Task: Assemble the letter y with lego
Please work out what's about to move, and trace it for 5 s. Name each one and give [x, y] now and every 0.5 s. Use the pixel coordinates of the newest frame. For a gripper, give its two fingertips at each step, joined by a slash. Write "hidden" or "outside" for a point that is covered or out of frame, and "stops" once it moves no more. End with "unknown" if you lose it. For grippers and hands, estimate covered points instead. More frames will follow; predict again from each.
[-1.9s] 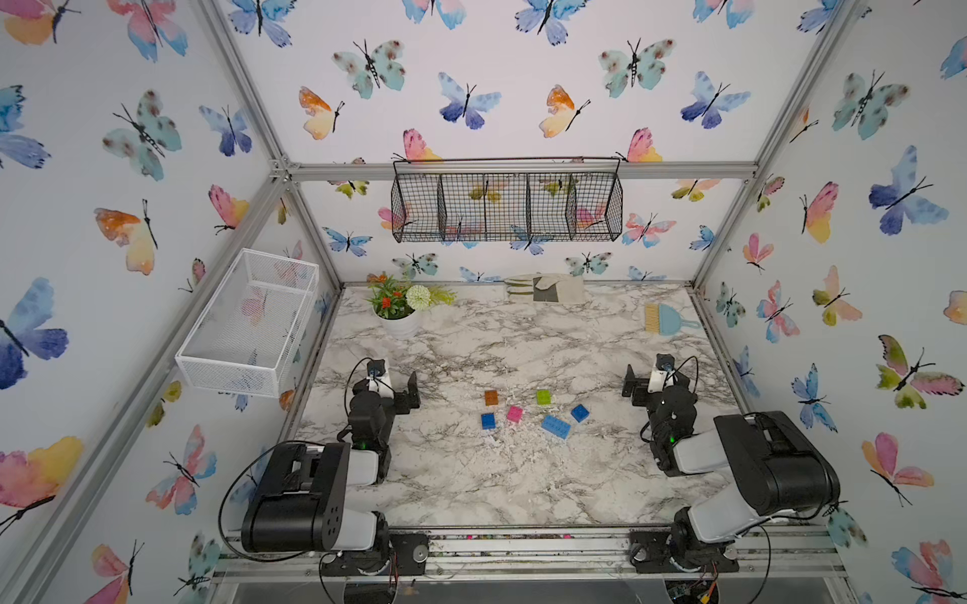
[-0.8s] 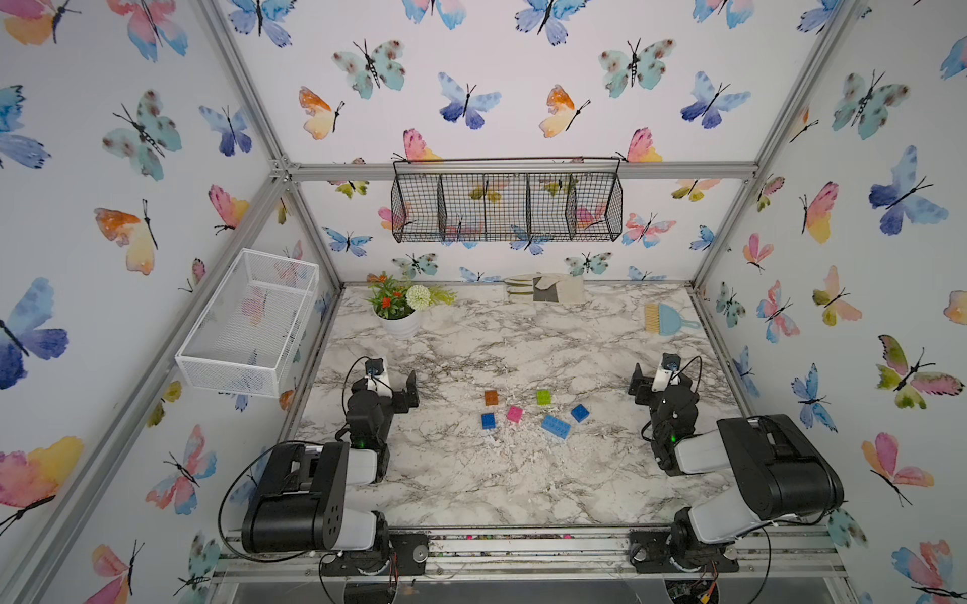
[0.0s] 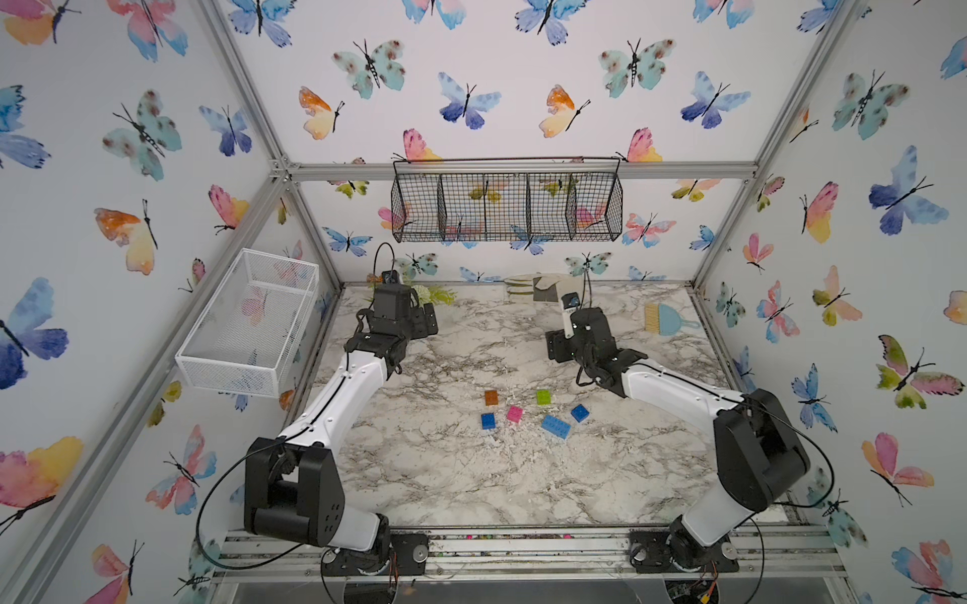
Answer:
left gripper: [414, 305]/[431, 304] [425, 320]/[438, 317] stops
right gripper: [548, 337]/[571, 335] [533, 377]/[556, 373] [533, 393]/[555, 389] [533, 398]/[553, 394] [535, 400]/[552, 395] [535, 400]/[551, 396] [535, 400]/[551, 396] [533, 388]/[548, 382] [544, 412]/[553, 400] [541, 424]/[550, 412] [543, 426]/[552, 414]

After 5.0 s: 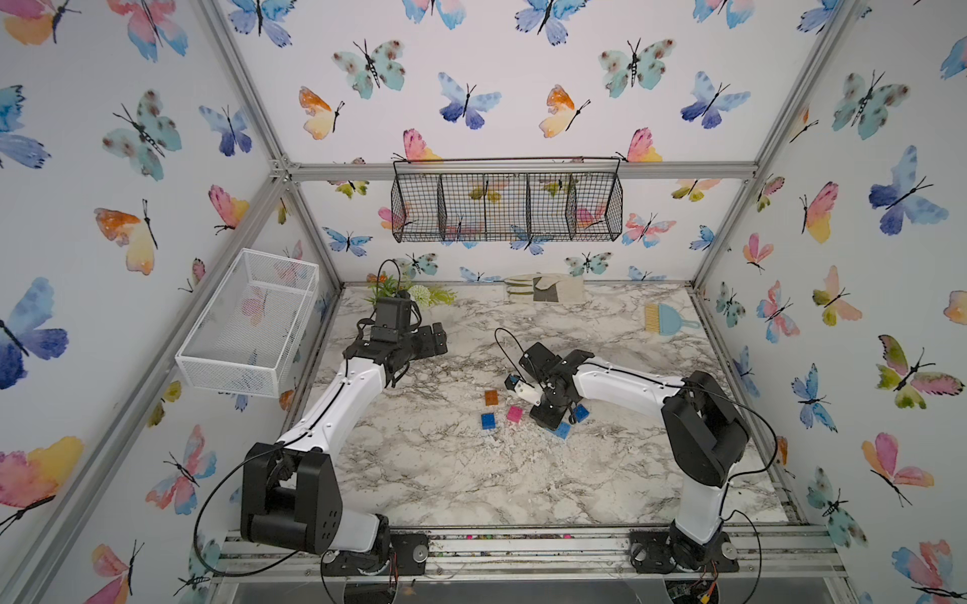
long light blue lego brick: [556, 426] [556, 426] [556, 426] [553, 421] [547, 413] stops
right gripper: [542, 426]/[551, 414] [544, 426]/[553, 414] [544, 426]/[553, 414] [539, 421]/[548, 409] [532, 410]/[541, 398] [530, 409]/[542, 395] [544, 391]/[557, 377] [566, 399]/[580, 385] [575, 413]/[589, 399] [573, 418]/[586, 405] [573, 418]/[583, 406]

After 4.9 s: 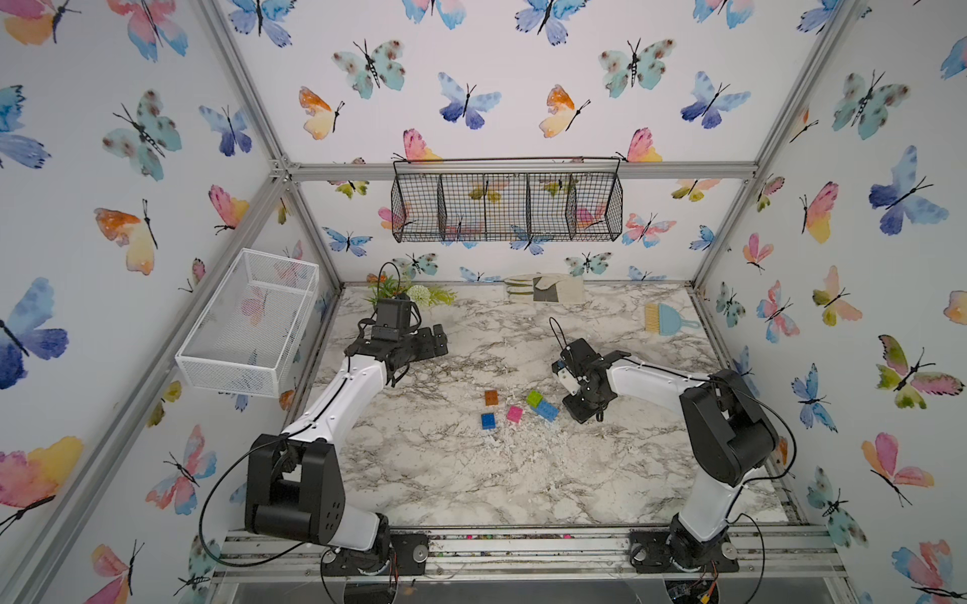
right gripper: [574, 418]/[585, 406] [564, 418]/[574, 406] [553, 418]/[563, 406] [550, 419]/[559, 407] [550, 420]/[559, 408] [548, 420]/[557, 408] [546, 420]/[555, 408] [545, 420]/[554, 408] [542, 419]/[551, 407] stops

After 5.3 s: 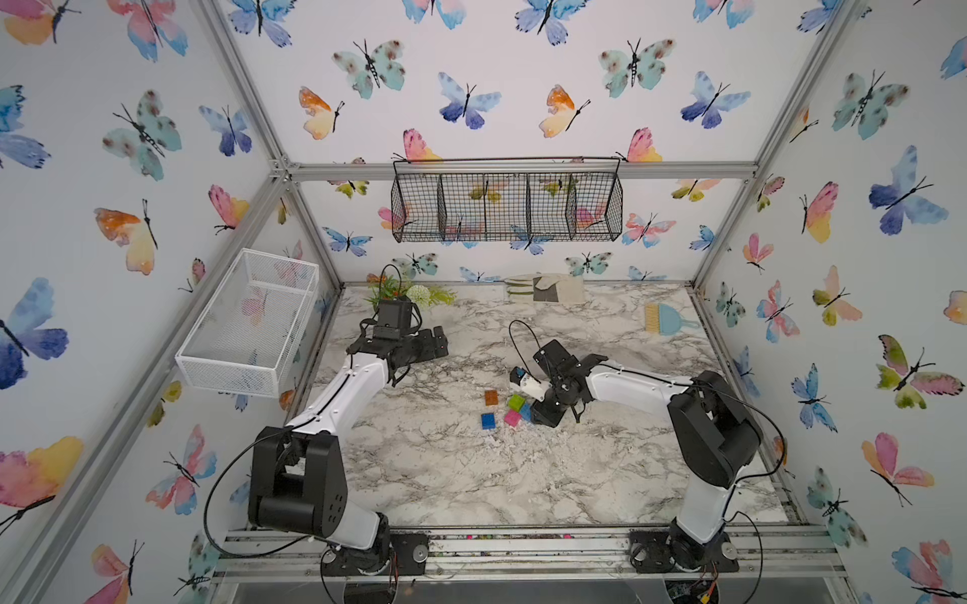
right gripper: [535, 421]/[544, 409] [533, 421]/[542, 409] [533, 421]/[542, 409] [532, 421]/[541, 409] [529, 421]/[539, 409] [523, 417]/[535, 404] [517, 406]/[529, 393] [520, 413]/[532, 400] [521, 418]/[532, 404] [521, 414]/[530, 402] [515, 408]/[524, 396]

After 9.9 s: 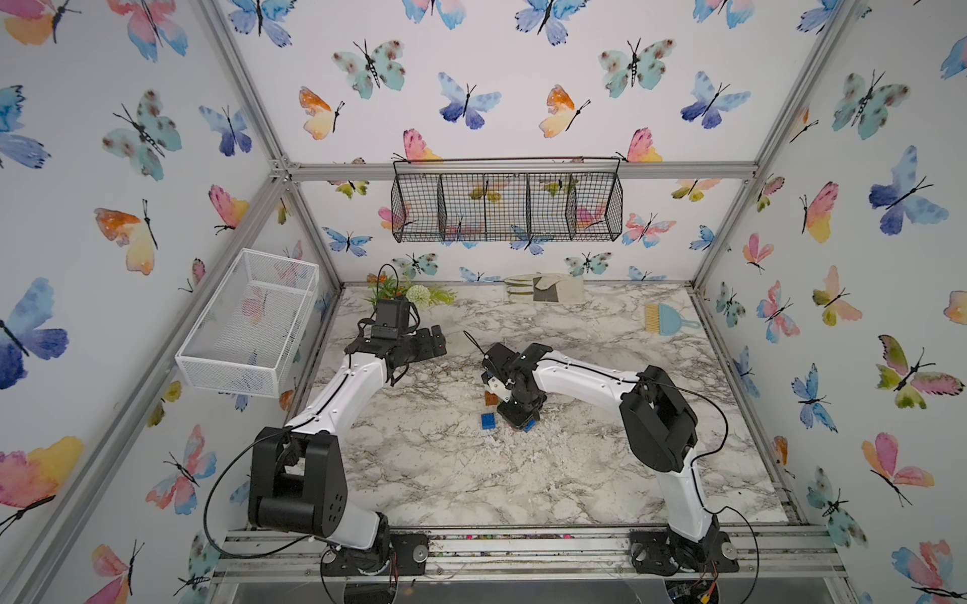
lime green lego brick: hidden hidden [517, 418] [517, 417] hidden hidden hidden [561, 346] stops
small dark blue lego brick: [527, 423] [530, 424] [542, 432] [545, 432] [539, 430] [538, 432] [538, 433] hidden hidden hidden hidden
left gripper: [426, 328]/[438, 325] [426, 328]/[438, 325] [426, 328]/[438, 325] [426, 328]/[438, 325] [423, 328]/[435, 325] [423, 328]/[435, 325] [431, 335]/[444, 333] [472, 373]/[487, 373] [482, 390]/[499, 390] [485, 396]/[502, 396] [488, 397]/[505, 397]
right gripper: [509, 423]/[521, 412] [512, 426]/[524, 415] [523, 433]/[533, 421] [527, 433]/[536, 421] [520, 429]/[532, 418] [520, 431]/[533, 420] [526, 423]/[539, 412] [559, 376]/[570, 366] stops

